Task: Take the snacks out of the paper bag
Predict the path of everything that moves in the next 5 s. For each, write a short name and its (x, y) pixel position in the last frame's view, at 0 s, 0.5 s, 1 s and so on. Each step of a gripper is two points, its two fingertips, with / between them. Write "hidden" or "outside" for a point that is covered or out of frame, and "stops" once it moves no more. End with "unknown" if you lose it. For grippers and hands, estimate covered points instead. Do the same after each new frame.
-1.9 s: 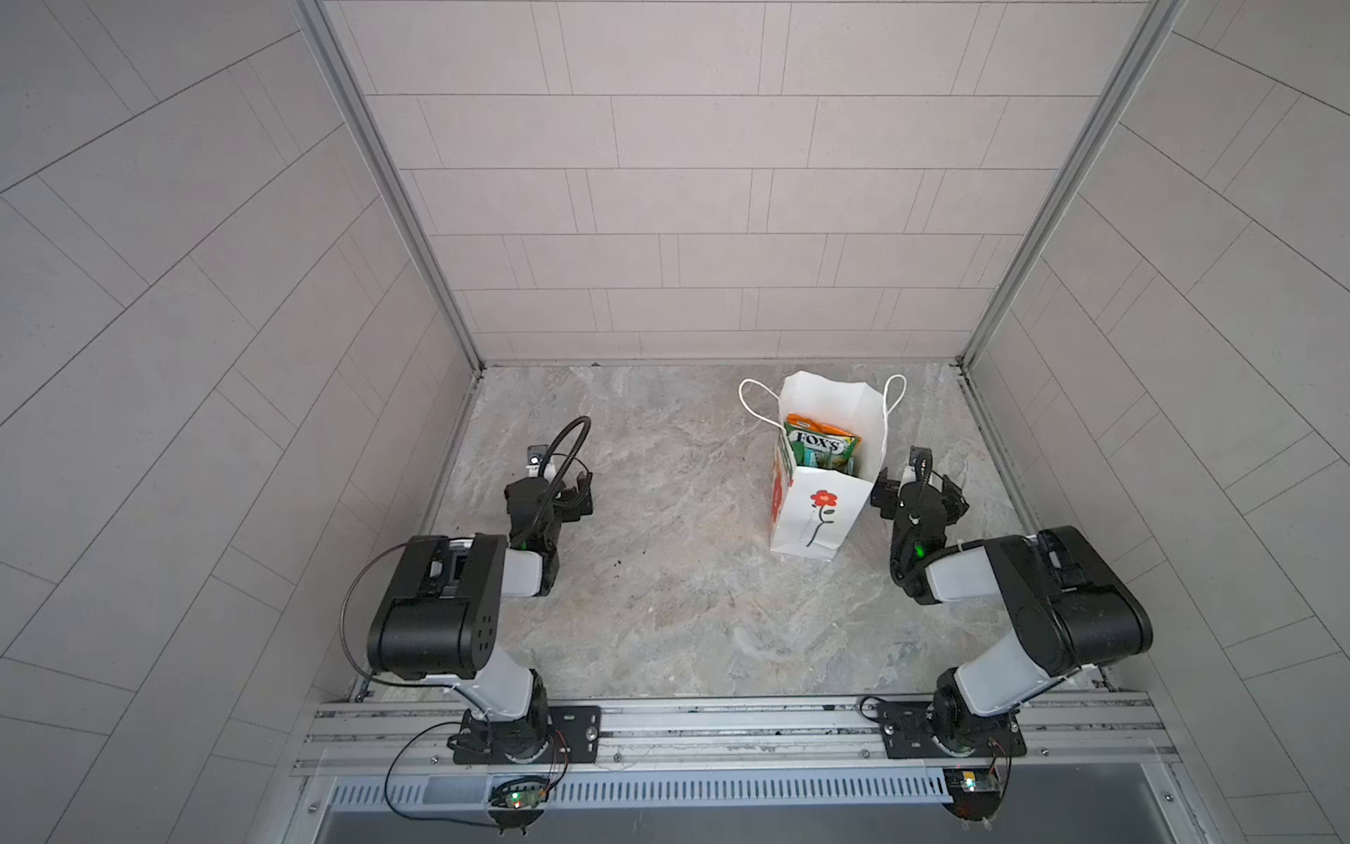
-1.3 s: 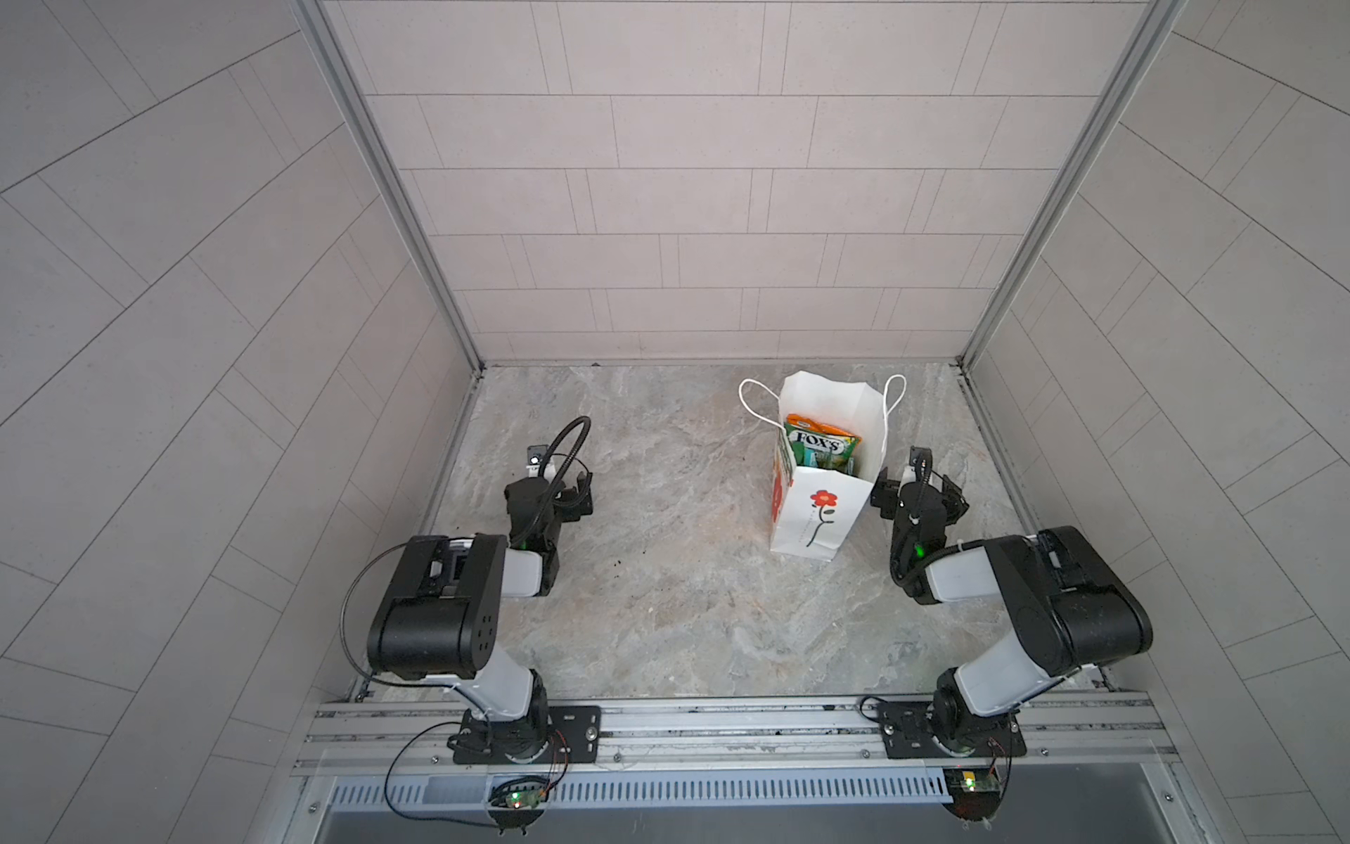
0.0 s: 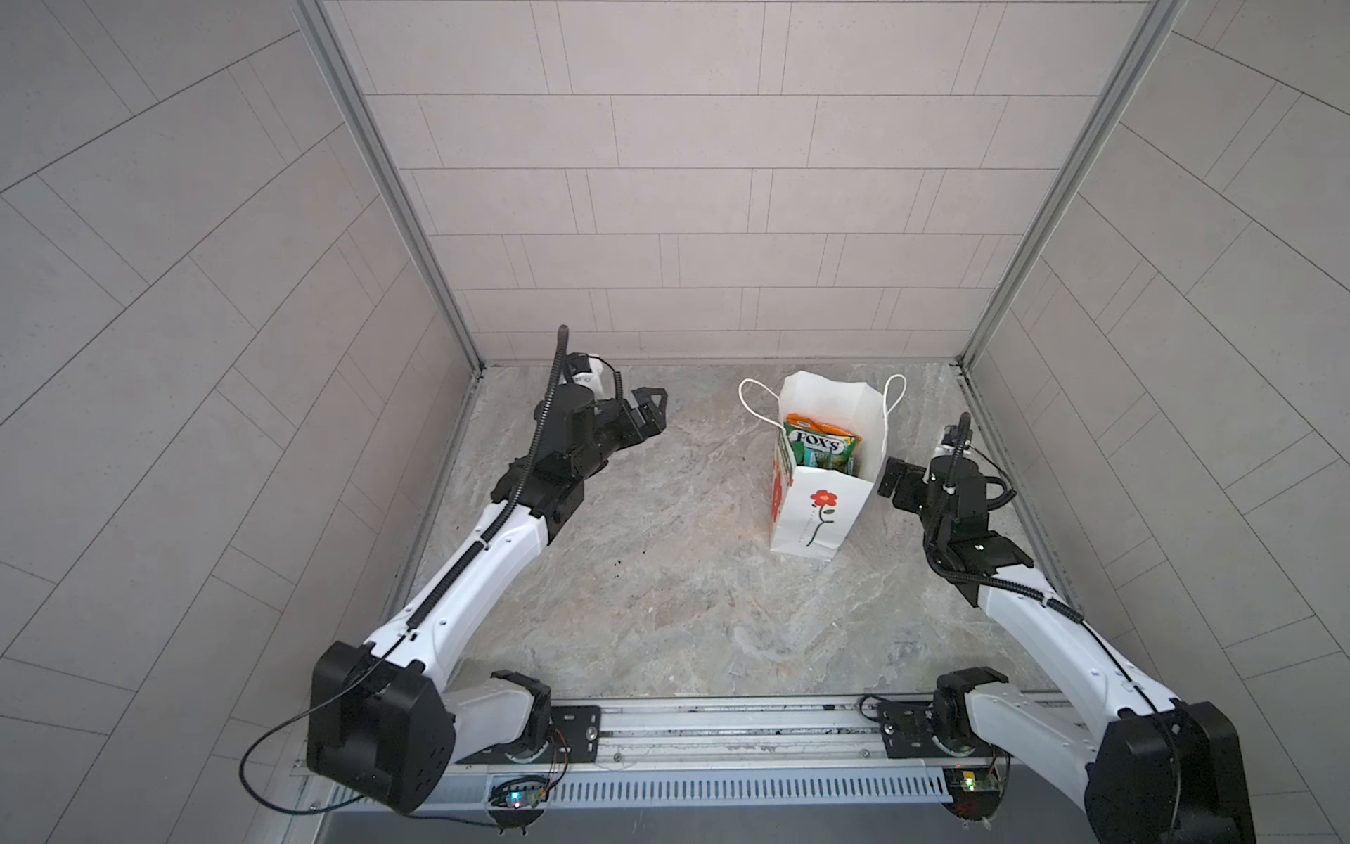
white paper bag with flower print: (825, 468) (825, 468) (825, 468) (825, 468) (823, 468) (801, 468) (734, 462) (666, 456) (647, 466) (665, 486) (670, 491)
yellow-green Fox's candy packet: (821, 458) (821, 458) (821, 458) (821, 458) (817, 458) (789, 459) (727, 455) (666, 451) (652, 459) (668, 471) (672, 474)
orange Fox's candy packet: (818, 445) (818, 445) (818, 445) (818, 445) (816, 445) (789, 445) (729, 440) (669, 435) (657, 444) (677, 461) (683, 464)
teal-green snack packet: hidden hidden hidden hidden hidden hidden hidden (639, 462) (649, 472) (662, 485) (666, 487)
left gripper: (652, 388)/(669, 395) (736, 365)/(749, 376) (753, 361)/(764, 371) (761, 372)/(765, 378) (759, 372)/(763, 377) (751, 365)/(755, 371) (719, 365)/(723, 371) (688, 365)/(692, 371) (681, 384)/(686, 390) (690, 406)/(694, 412) (695, 406)/(700, 412)
right gripper: (877, 485)/(886, 462) (861, 509)/(869, 485) (856, 513)/(865, 490) (856, 513)/(865, 490) (854, 516)/(863, 493) (830, 523)/(838, 500) (755, 522)/(762, 501) (680, 521)/(686, 502) (680, 534)/(683, 512) (759, 526)/(754, 500) (753, 533)/(741, 509)

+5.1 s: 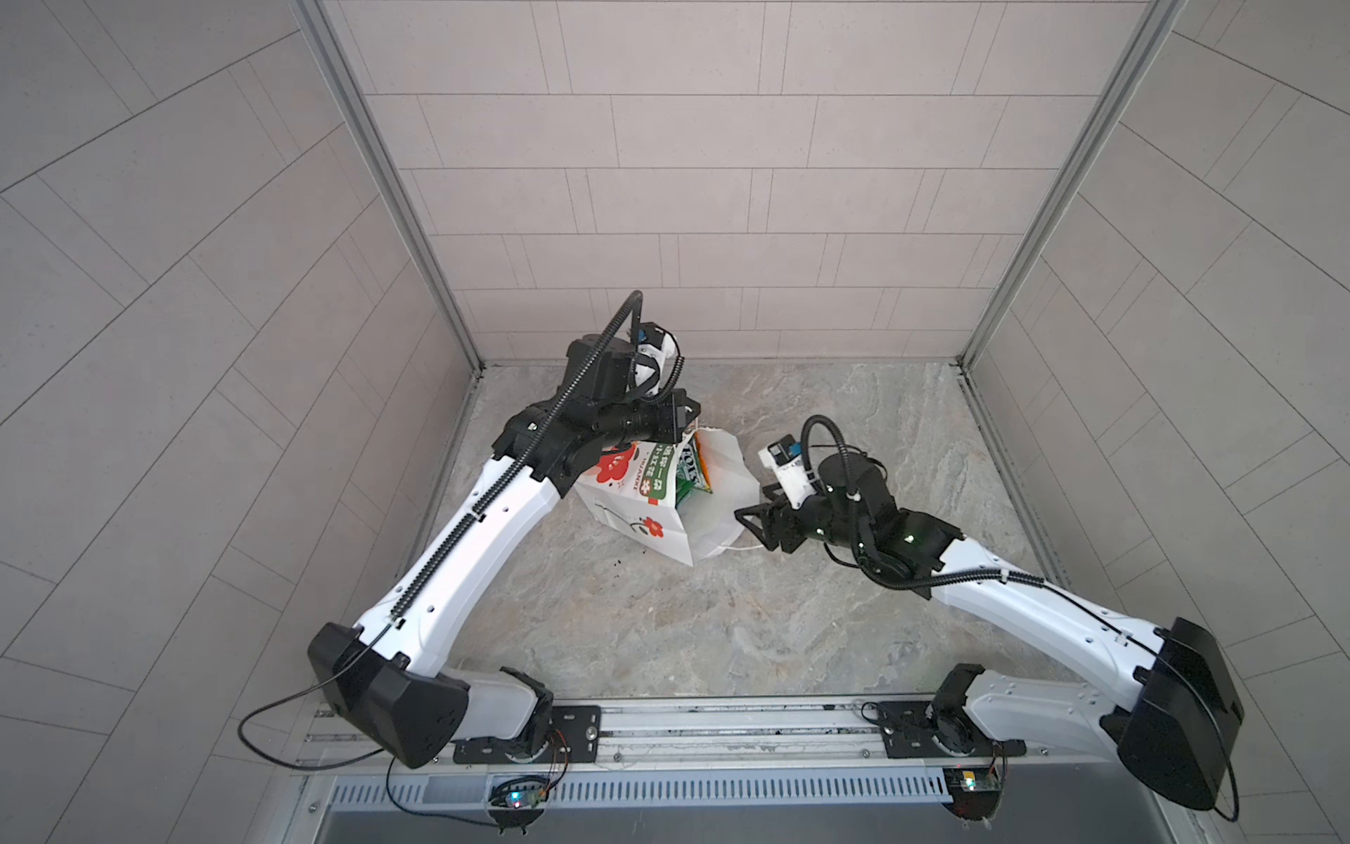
right gripper: (747, 536)/(734, 513) (723, 527)/(710, 508) (700, 517)/(690, 502) (694, 500)/(686, 479) (688, 487)/(681, 464) (684, 482)/(678, 459) (690, 487)/(684, 466) (690, 485)/(684, 465) (682, 476)/(678, 458) (683, 469)/(680, 459) (695, 468)/(693, 461)

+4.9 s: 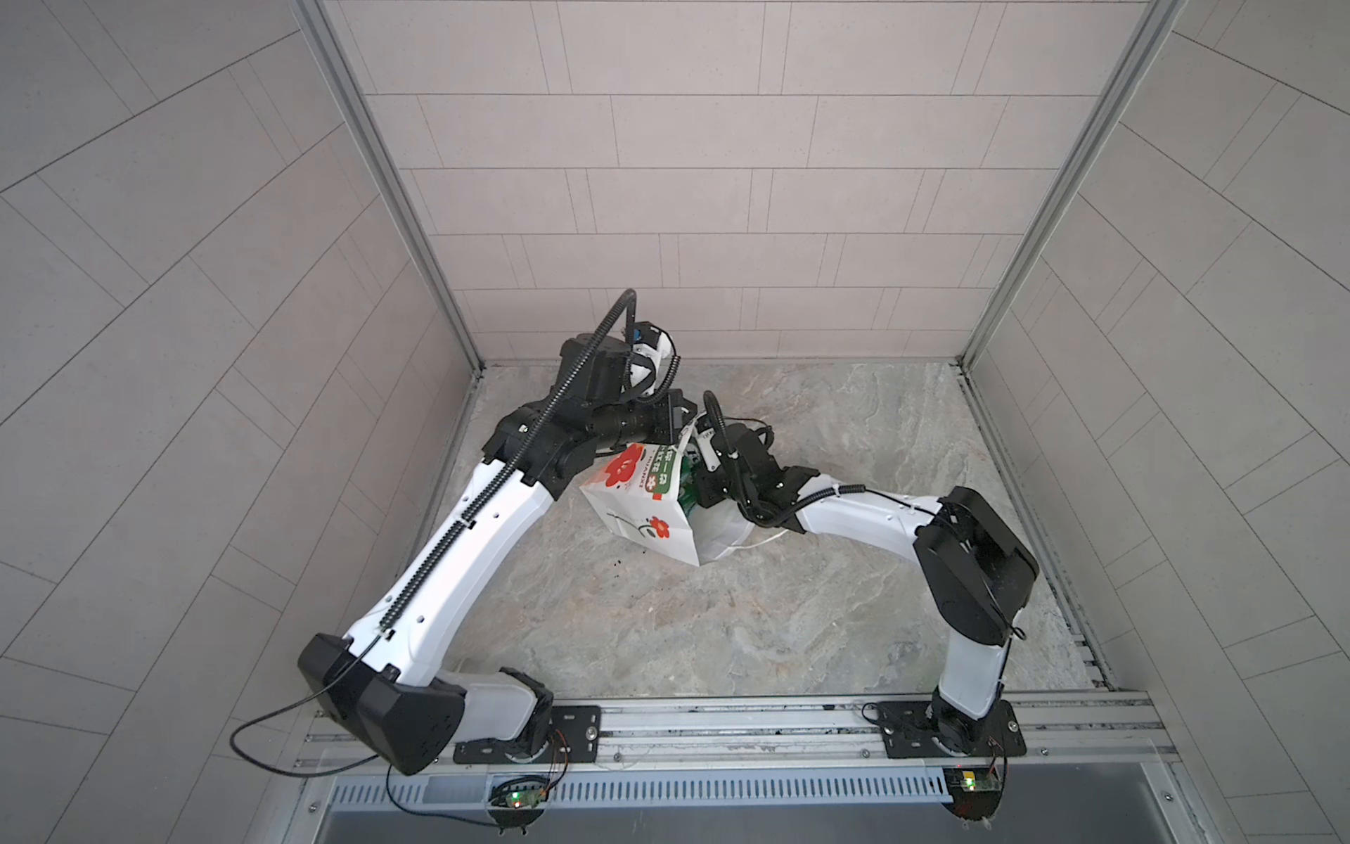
white paper bag with flower print: (669, 490) (675, 490) (679, 481) (693, 502) stops
yellow-green Fox's candy packet: (677, 471) (690, 468) (707, 454) (721, 450) (729, 414) (748, 375) (837, 362) (840, 406) (802, 414) stops
orange Fox's candy packet: hidden hidden (688, 487) (717, 498) stops
teal-green snack packet: (671, 492) (675, 494) (667, 490) (693, 509) stops
right gripper: (692, 468)/(690, 462) (709, 464)/(707, 458) (726, 464)/(721, 458) (745, 461)/(741, 454) (752, 428)/(750, 420) (772, 393)/(769, 384) (852, 381)/(852, 373) (853, 412)/(854, 403) (813, 418)/(815, 410) (806, 421)/(809, 410) (819, 429)/(824, 411)

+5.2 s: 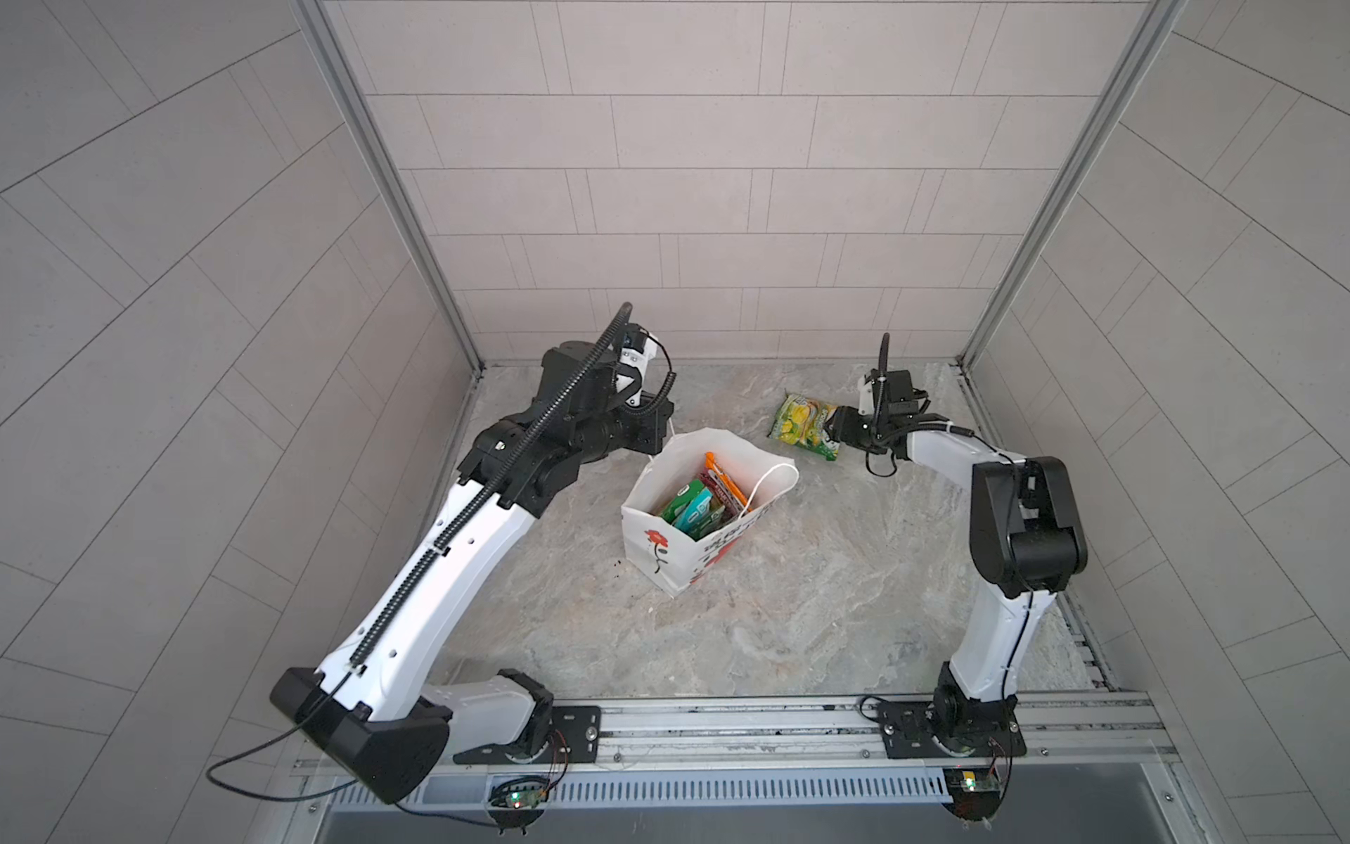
white paper bag with flower print: (702, 506) (694, 500) (688, 494) (655, 473) (673, 506) stops
orange Fox's candy packet: (719, 490) (711, 484) (694, 477) (674, 454) (696, 485) (696, 482) stops
teal-green snack packet: (690, 511) (682, 505) (679, 498) (657, 478) (671, 500) (670, 498) (669, 496) (675, 497) stops
left gripper: (669, 409)/(673, 416) (665, 395)/(670, 401) (677, 380)/(681, 386) (694, 376)/(698, 382) (698, 416)/(702, 422) (700, 408)/(705, 414) (703, 401)/(707, 408) (711, 406)/(715, 413) stops
right gripper: (825, 433)/(831, 411) (804, 472)/(813, 451) (728, 549)/(736, 525) (672, 537)/(679, 516) (749, 519)/(742, 498) (729, 537)/(718, 517) (711, 552)/(696, 532) (711, 532)/(700, 510) (711, 513)/(705, 487) (702, 502)/(698, 478) (698, 494)/(696, 475)

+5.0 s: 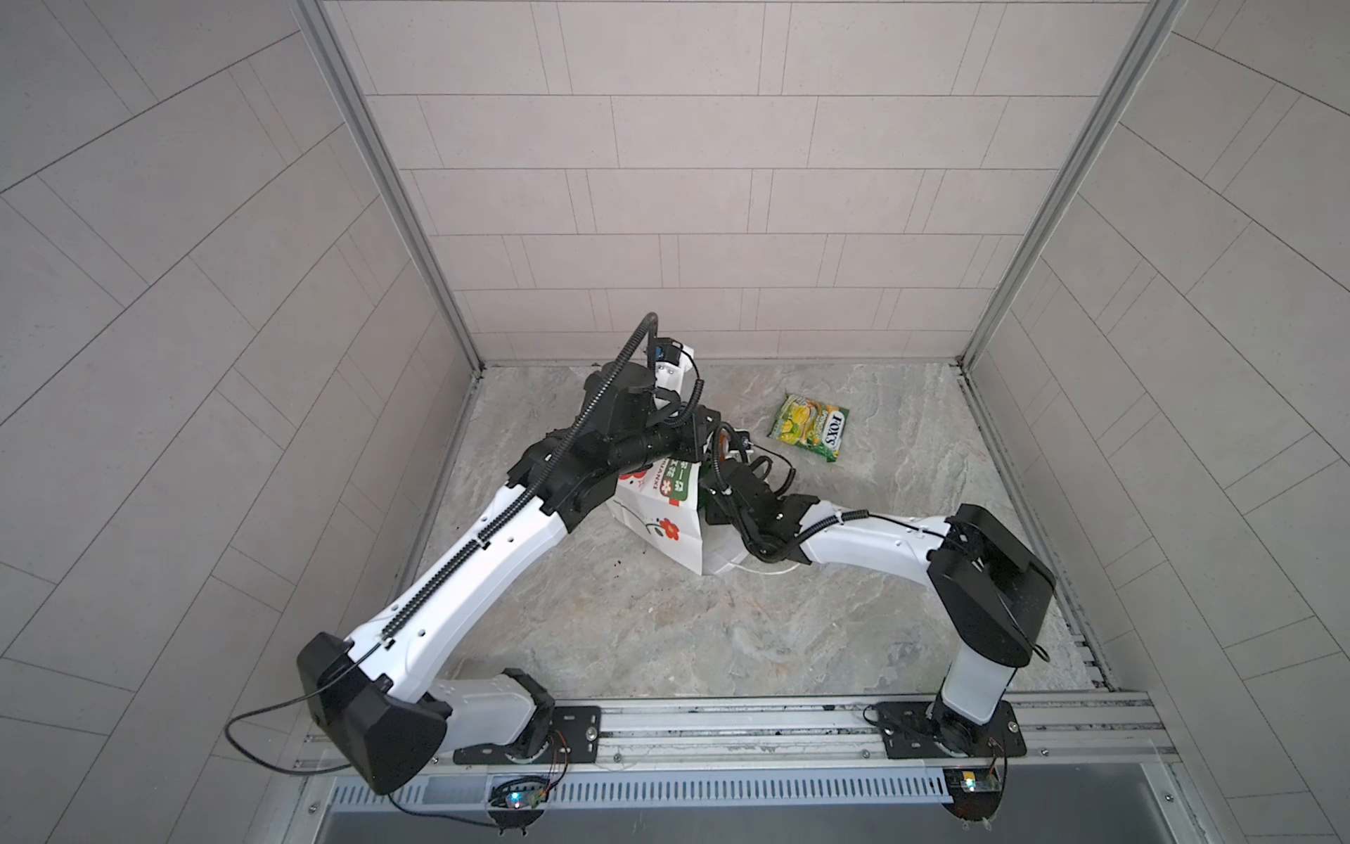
orange Fox's candy packet: (700, 473) (704, 471) (711, 471) (727, 469) (751, 470) (797, 454) (854, 437) (898, 441) (888, 443) (873, 436) (875, 433)
right gripper: (698, 494)/(696, 475) (702, 486)/(702, 480) (711, 487)/(711, 481) (729, 487)/(727, 481) (754, 490)/(750, 483) (798, 470)/(793, 463) (851, 447)/(848, 439) (887, 439)/(887, 431) (882, 433)/(882, 424) (870, 426)/(870, 418) (882, 429)/(882, 420)

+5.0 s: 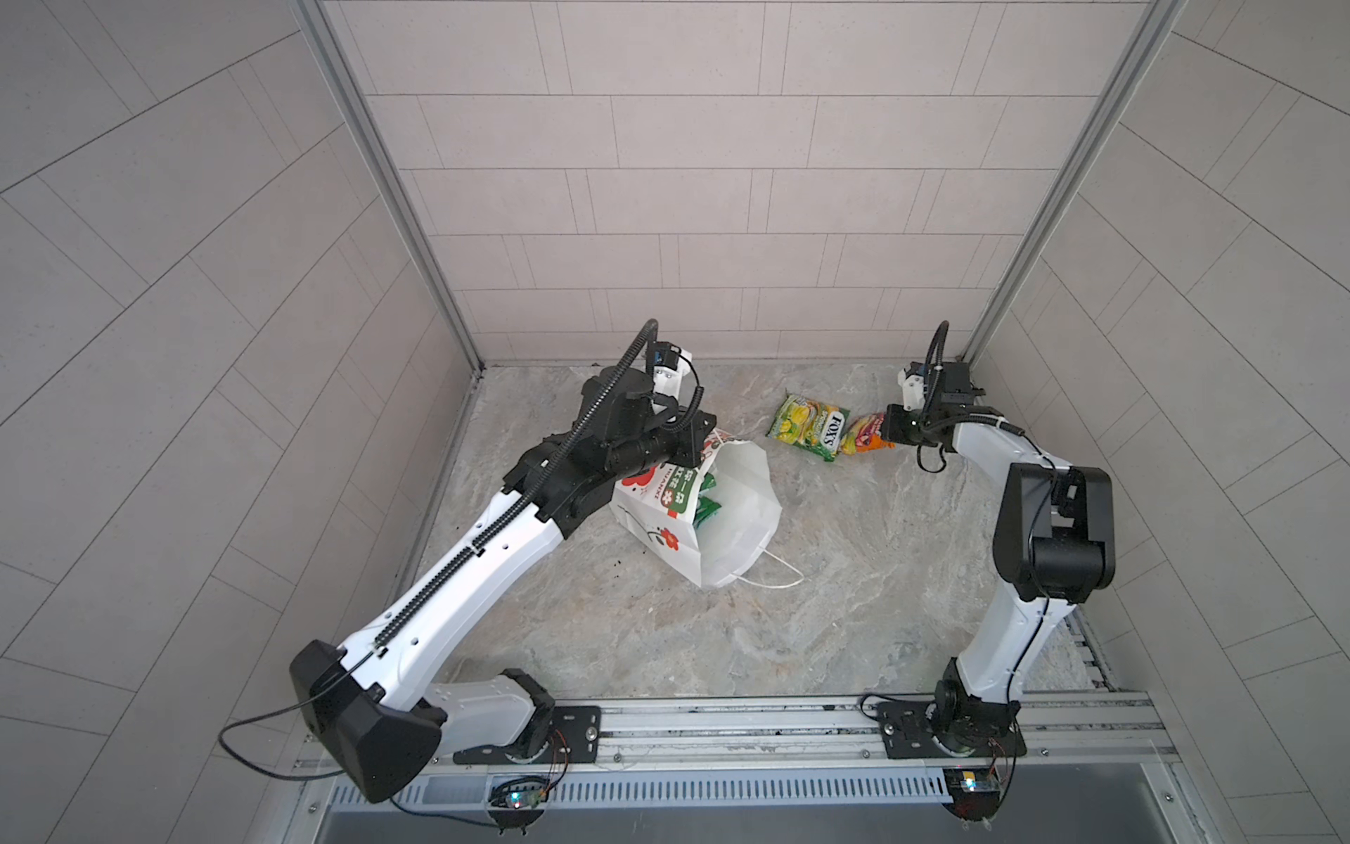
right gripper: (882, 428)/(882, 420) (888, 433)/(888, 422) (893, 446)/(892, 419) (888, 468)/(873, 441) (818, 533)/(786, 502) (756, 558)/(727, 531) (713, 546)/(695, 520) (696, 515)/(692, 487) (694, 505)/(691, 478) (691, 499)/(689, 474) (688, 493)/(686, 469)

